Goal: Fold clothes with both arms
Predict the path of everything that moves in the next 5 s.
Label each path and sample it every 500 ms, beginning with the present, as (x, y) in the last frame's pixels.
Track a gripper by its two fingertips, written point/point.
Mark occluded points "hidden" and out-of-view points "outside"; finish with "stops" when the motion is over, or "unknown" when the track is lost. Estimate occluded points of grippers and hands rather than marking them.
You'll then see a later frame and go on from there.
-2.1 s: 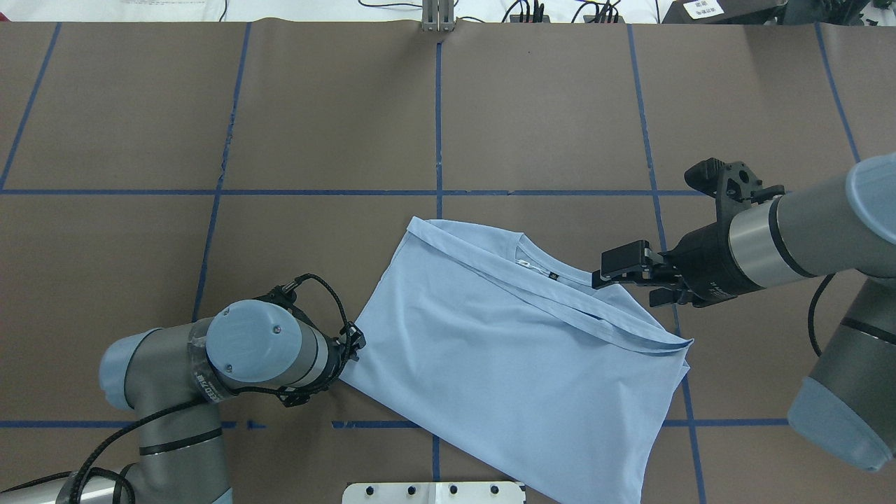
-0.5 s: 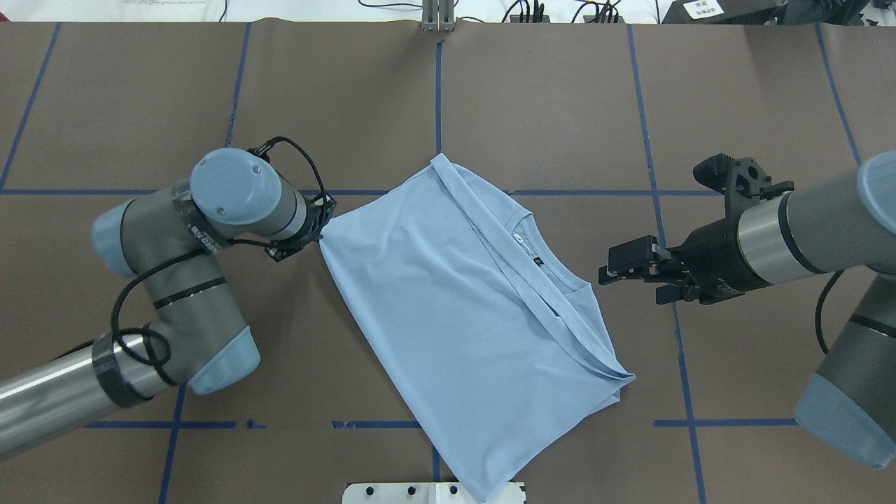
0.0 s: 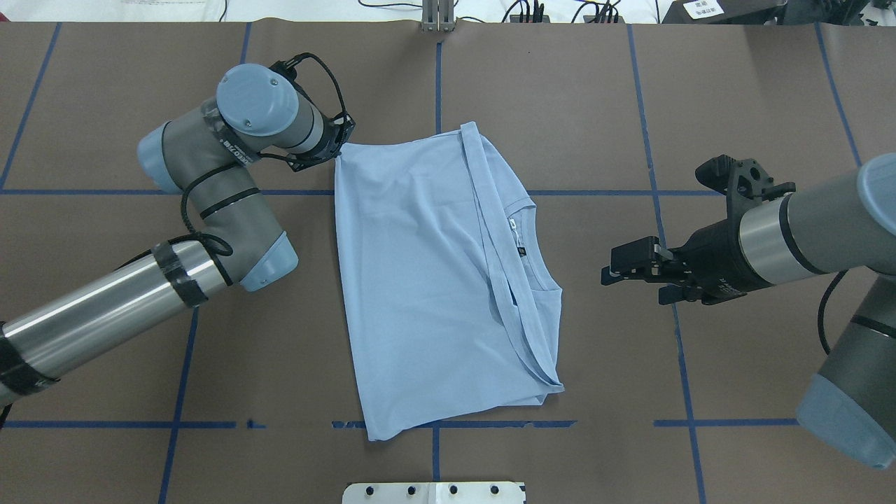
light blue shirt: (440, 277) (434, 260) (428, 243) stops
robot's left gripper: (336, 151)/(337, 151) (369, 110)/(369, 110) (363, 105)/(363, 105) (357, 101)/(358, 101) (348, 105)/(376, 87) (312, 126)/(357, 102) (273, 148)/(323, 125) (267, 154)/(318, 132) stops
robot's right gripper: (604, 278)/(657, 296) (609, 281)/(662, 299) (610, 281)/(663, 299) (609, 281)/(662, 299) (605, 286)/(658, 302) (568, 293)/(623, 305) (487, 317)/(543, 313) (471, 344)/(523, 324) (472, 354)/(514, 330) (482, 348)/(502, 336) (484, 352)/(504, 339)

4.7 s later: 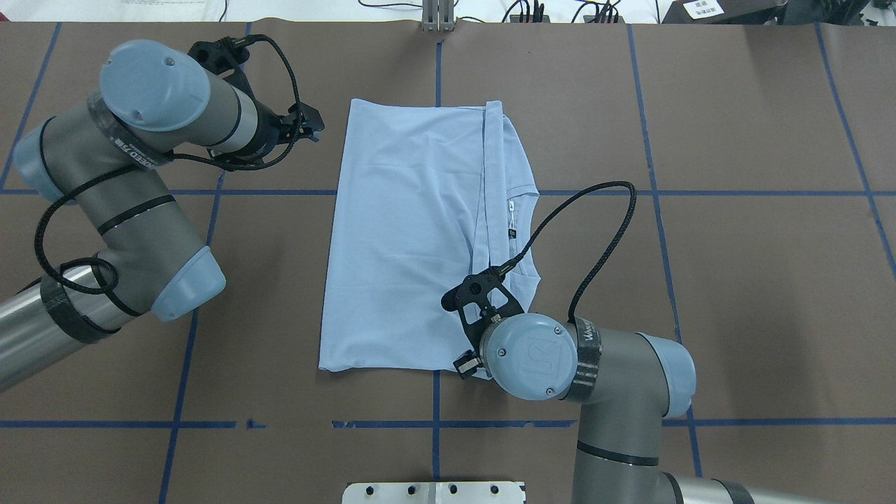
light blue shirt: (424, 239) (424, 239) (424, 239) (424, 239) (424, 239) (425, 240) (440, 251) (449, 258) stops
robot's right gripper: (482, 349)/(502, 337) (485, 353)/(504, 341) (487, 359)/(504, 348) (492, 358)/(500, 352) (496, 351)/(497, 350) (511, 342)/(512, 341) (554, 366)/(556, 365) (534, 353)/(571, 349) (498, 282)/(551, 276) (487, 256)/(529, 247) (495, 257)/(521, 249)

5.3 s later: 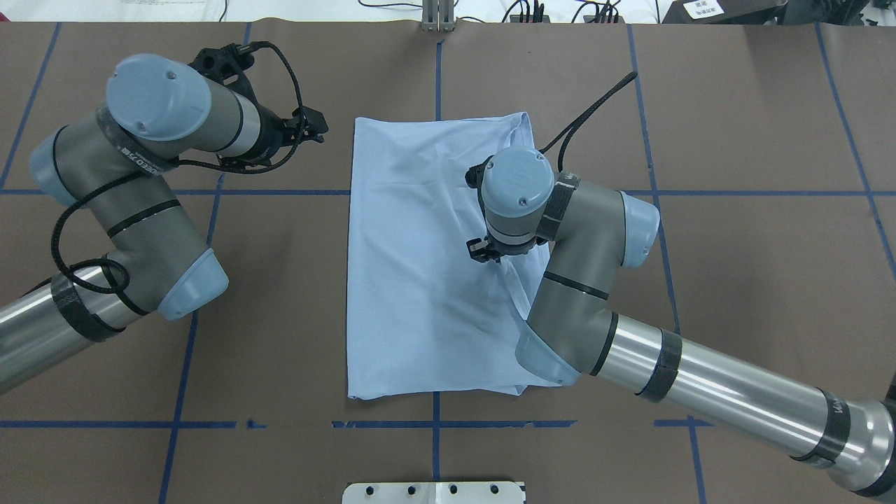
robot's left gripper: (270, 159)/(318, 138) (273, 158)/(321, 136) (275, 158)/(323, 136) (276, 157)/(324, 136) (282, 153)/(330, 131) (291, 143)/(341, 120) stops
robot's right gripper: (498, 257)/(524, 249) (511, 251)/(534, 244) (537, 241)/(558, 234) (540, 223)/(558, 217) (510, 201)/(531, 195) (500, 197)/(520, 191) (502, 197)/(518, 192) (500, 195)/(513, 191) (513, 181)/(514, 181) (530, 176)/(531, 176) (524, 162)/(560, 150)

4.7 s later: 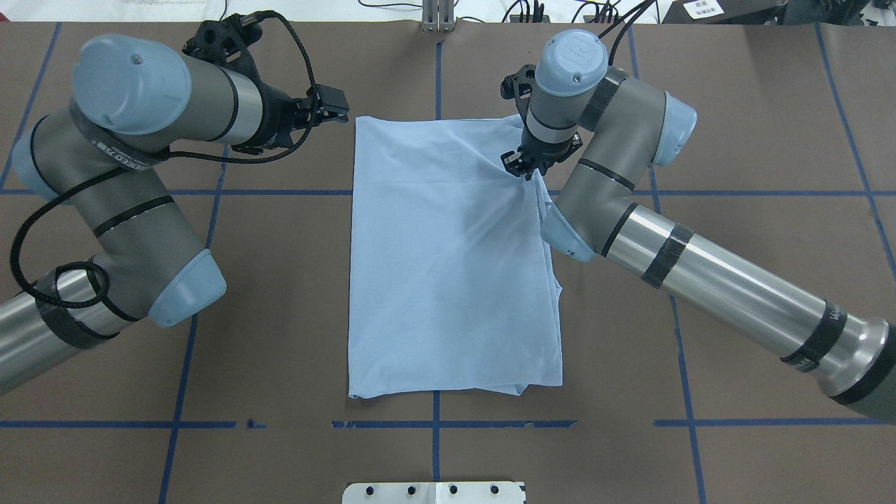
robot's left gripper: (293, 139)/(343, 117) (290, 139)/(340, 117) (289, 143)/(339, 121) (326, 233)/(371, 200) (345, 343)/(385, 303) (336, 388)/(377, 350) (339, 402)/(377, 367) (341, 401)/(376, 368) (350, 394)/(372, 373) (358, 383)/(361, 380) (351, 390)/(352, 389)
robot's right gripper: (530, 175)/(538, 172) (519, 156)/(561, 142) (498, 144)/(544, 129) (500, 179)/(550, 176) (512, 217)/(564, 220) (512, 222)/(565, 226) (512, 225)/(564, 228) (512, 225)/(564, 229) (511, 225)/(563, 228) (511, 225)/(563, 229) (493, 248)/(546, 260)

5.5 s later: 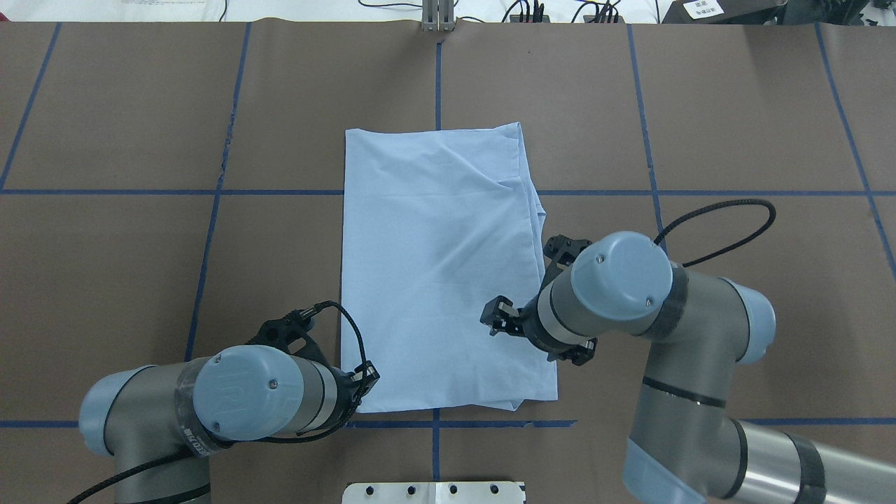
light blue shirt: (445, 273) (445, 274) (445, 276) (444, 277) (444, 278) (444, 279) (444, 280) (444, 280) (444, 280) (444, 280) (441, 296)
robot's left gripper: (354, 399)/(356, 398) (356, 401)/(358, 400) (357, 403)/(358, 402) (357, 406)/(359, 404) (358, 407)/(360, 406) (358, 409)/(360, 407) (357, 409)/(359, 407) (358, 409)/(360, 408) (359, 409)/(361, 408) (358, 409)/(360, 408) (363, 417)/(365, 415)
robot's right gripper: (496, 331)/(548, 354) (495, 380)/(549, 401) (483, 375)/(535, 395) (488, 376)/(539, 396) (495, 381)/(547, 401) (495, 389)/(542, 407) (498, 394)/(526, 406) (508, 400)/(510, 401) (508, 400)/(510, 400) (507, 397)/(509, 398) (500, 408)/(502, 409)

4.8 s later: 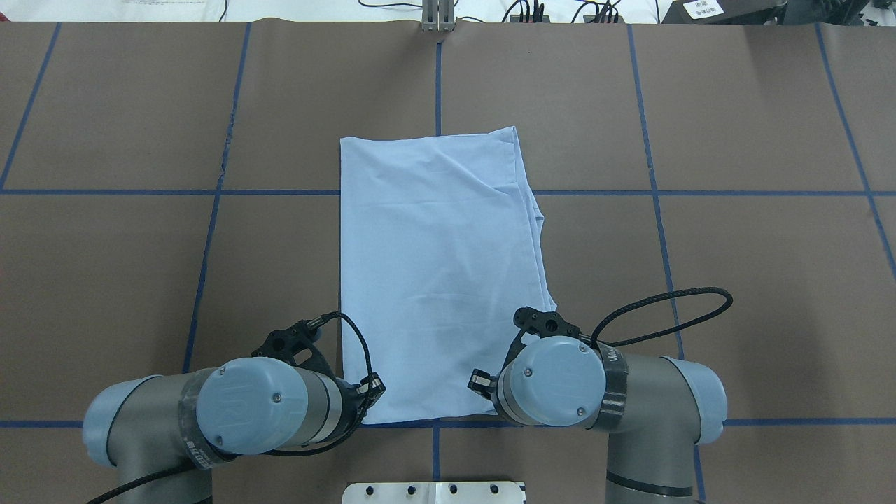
light blue shirt: (444, 280) (436, 318) (427, 347) (427, 318) (429, 293) (428, 278) (426, 263) stops
robot's left gripper: (359, 410)/(361, 409) (363, 451)/(365, 450) (352, 489)/(355, 488) (350, 425)/(352, 424) (349, 340)/(351, 338) (349, 259)/(350, 258) (321, 178)/(337, 167) (301, 174)/(344, 148) (251, 162)/(299, 142) (97, 114)/(152, 111) outside
robot's right gripper: (504, 400)/(506, 400) (498, 430)/(500, 430) (505, 448)/(507, 449) (494, 375)/(496, 375) (485, 305)/(487, 305) (470, 233)/(472, 234) (463, 162)/(484, 173) (458, 142)/(504, 164) (487, 147)/(538, 159) (636, 119)/(692, 115) (841, 140)/(894, 131)

